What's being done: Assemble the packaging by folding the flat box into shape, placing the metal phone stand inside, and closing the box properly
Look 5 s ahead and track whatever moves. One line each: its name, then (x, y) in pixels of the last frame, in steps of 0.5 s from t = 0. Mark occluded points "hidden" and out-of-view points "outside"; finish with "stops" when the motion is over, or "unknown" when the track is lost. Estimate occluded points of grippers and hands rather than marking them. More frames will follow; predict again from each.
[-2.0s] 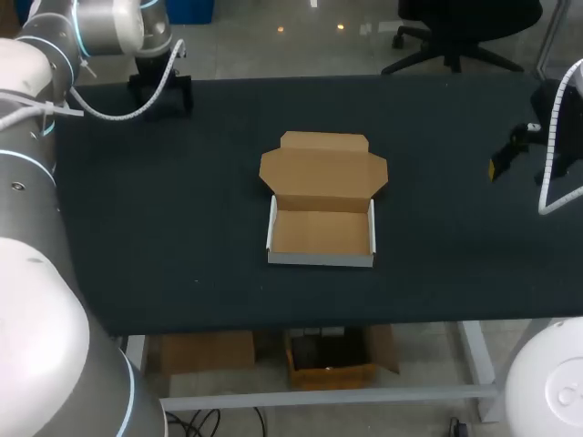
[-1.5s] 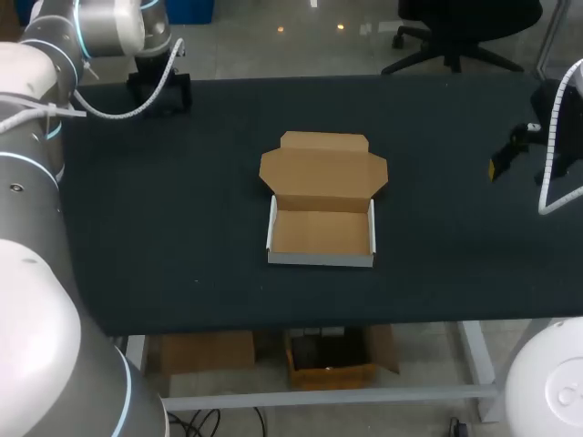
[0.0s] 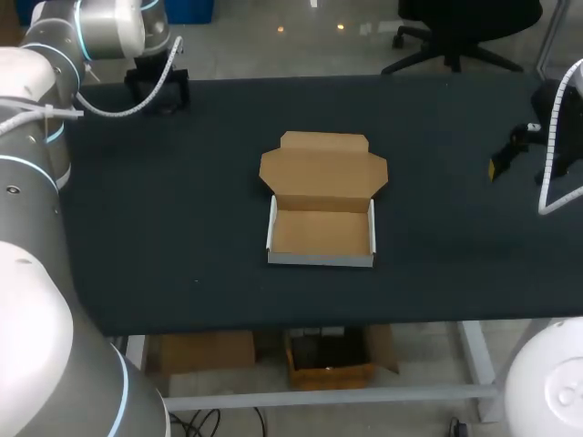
robot's right gripper: (521, 175) (521, 175) (521, 175) (521, 175) (521, 175) (521, 175) (521, 175) (516, 164) (512, 153) (502, 150) (505, 167)

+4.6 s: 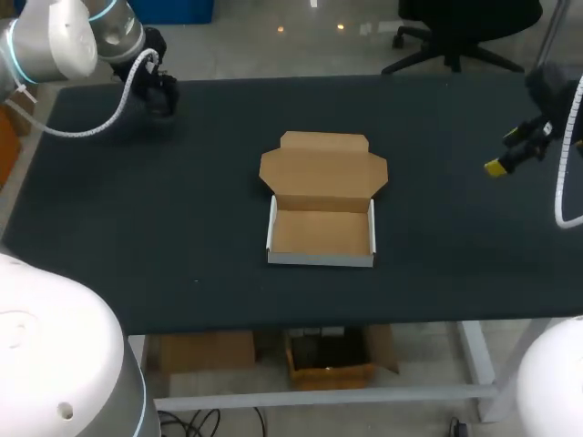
dark metal phone stand: (158, 103) (168, 103) (178, 103) (187, 103) (193, 104) (198, 106) (201, 106) (206, 109) (220, 117) (239, 131) (260, 142)
robot's left gripper: (161, 98) (169, 97) (181, 96) (191, 93) (198, 95) (204, 97) (205, 96) (210, 96) (224, 108) (243, 121) (263, 131)
robot's right gripper: (504, 153) (502, 174) (490, 192) (489, 198) (489, 198) (486, 204) stops

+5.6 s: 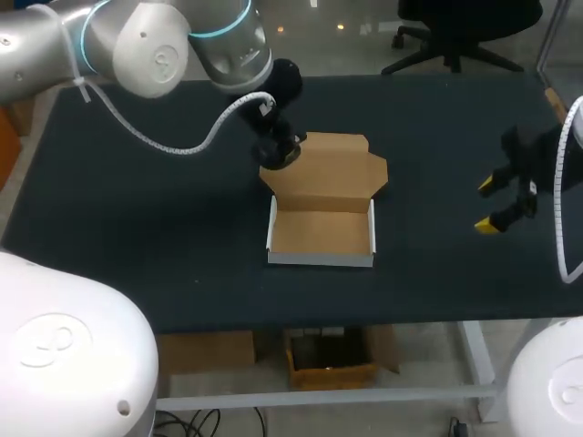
dark metal phone stand: (274, 153) (282, 166) (294, 183) (304, 199) (313, 214) (319, 224) (320, 227) stops
robot's left gripper: (276, 141) (285, 154) (294, 173) (313, 190) (323, 207) (318, 216) (321, 220) (324, 217) (326, 217) (326, 216) (320, 219)

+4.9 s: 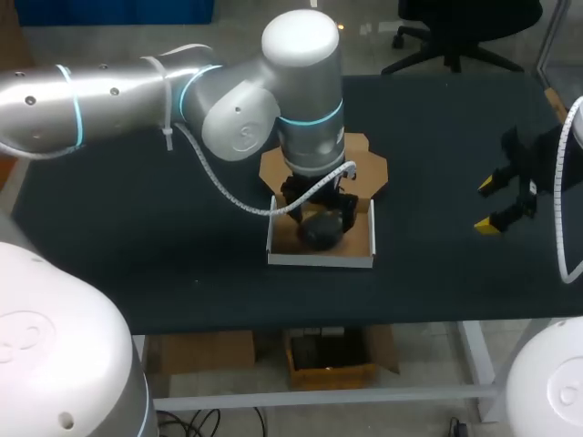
dark metal phone stand: (322, 230) (322, 230) (322, 230) (324, 242) (325, 252) stops
cardboard mailer box: (323, 199) (323, 199) (323, 199) (323, 210) (323, 219) stops
robot's left gripper: (321, 219) (318, 231) (323, 247) (328, 262) (331, 277) (324, 244) (291, 207) (261, 187) (243, 179) (246, 179) (255, 177)

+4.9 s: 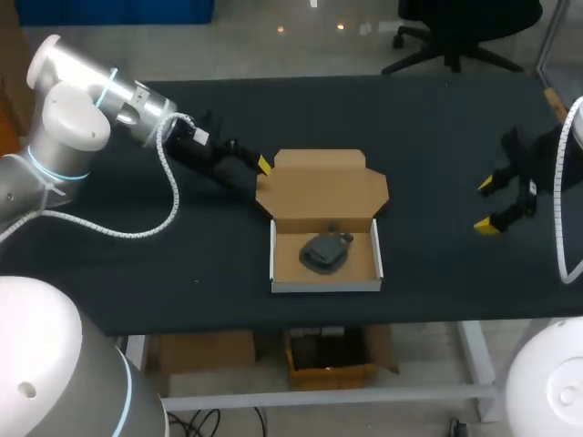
robot's left gripper: (252, 177) (264, 183) (273, 187) stops
robot's right gripper: (485, 205) (485, 205) (485, 205) (485, 205) (485, 205) (485, 205) (485, 205) (485, 200) (478, 187) (465, 171) (455, 157)

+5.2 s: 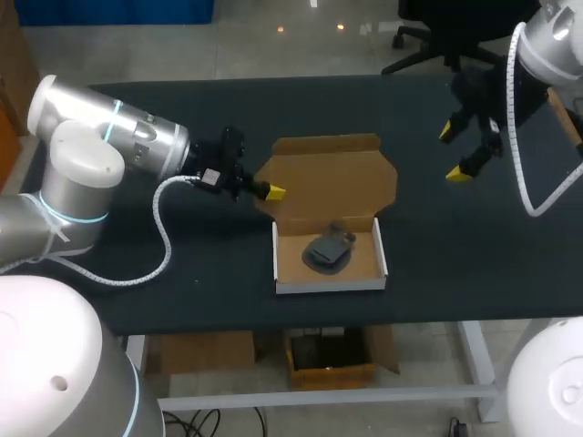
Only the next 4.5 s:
robot's right gripper: (451, 153) (446, 151) (444, 150) (442, 149) (435, 130) (407, 104) (361, 80) (337, 100) (331, 122) (329, 140)

